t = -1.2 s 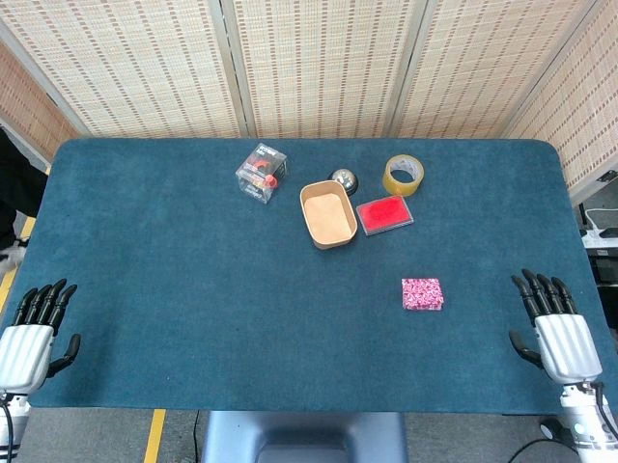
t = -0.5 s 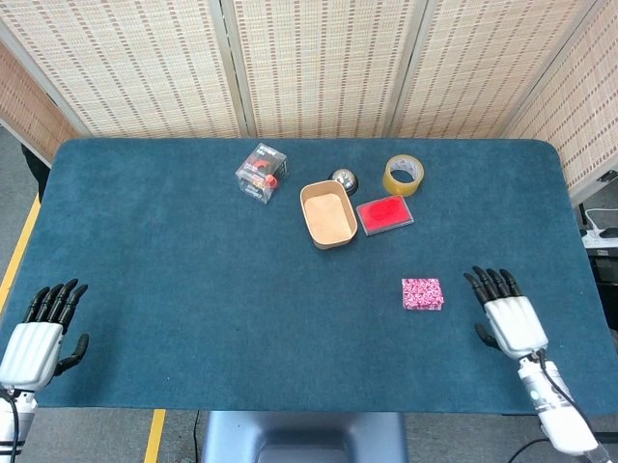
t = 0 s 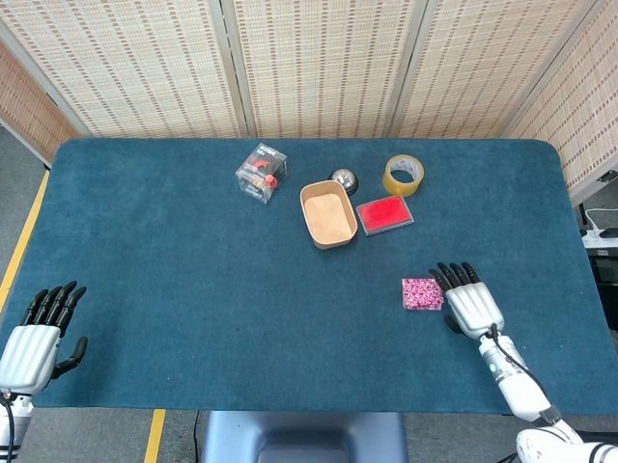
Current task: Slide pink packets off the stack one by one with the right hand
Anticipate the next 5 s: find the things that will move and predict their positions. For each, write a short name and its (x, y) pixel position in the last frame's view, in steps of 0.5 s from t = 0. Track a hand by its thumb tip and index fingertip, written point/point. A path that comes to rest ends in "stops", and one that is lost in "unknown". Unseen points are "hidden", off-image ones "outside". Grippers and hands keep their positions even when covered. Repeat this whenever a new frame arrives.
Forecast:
pink patterned packet: (422, 292) (422, 292) (422, 292) (422, 292) (421, 292) (419, 290) (402, 294) (378, 316) (373, 321) stops
right robot hand: (447, 316)/(431, 270) (435, 313)/(420, 268) (429, 310)/(415, 273) (424, 308)/(411, 274) (421, 307)/(411, 273) (419, 305)/(409, 270) (404, 310)/(392, 276) (382, 330)/(365, 300) (396, 324)/(378, 289) (420, 311)/(401, 268) (430, 309)/(415, 269)

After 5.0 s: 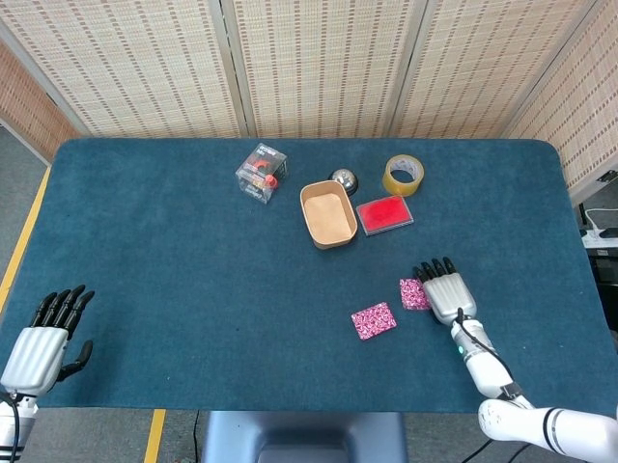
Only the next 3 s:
pink patterned packet: (421, 293) (421, 293) (420, 293) (419, 292) (416, 290) (419, 344) (422, 362)
right robot hand: (430, 309)/(415, 269) (425, 308)/(412, 277) (424, 308)/(411, 277) (422, 307)/(410, 275) (420, 306)/(408, 273) (425, 356)/(407, 327) (428, 374)/(408, 346)

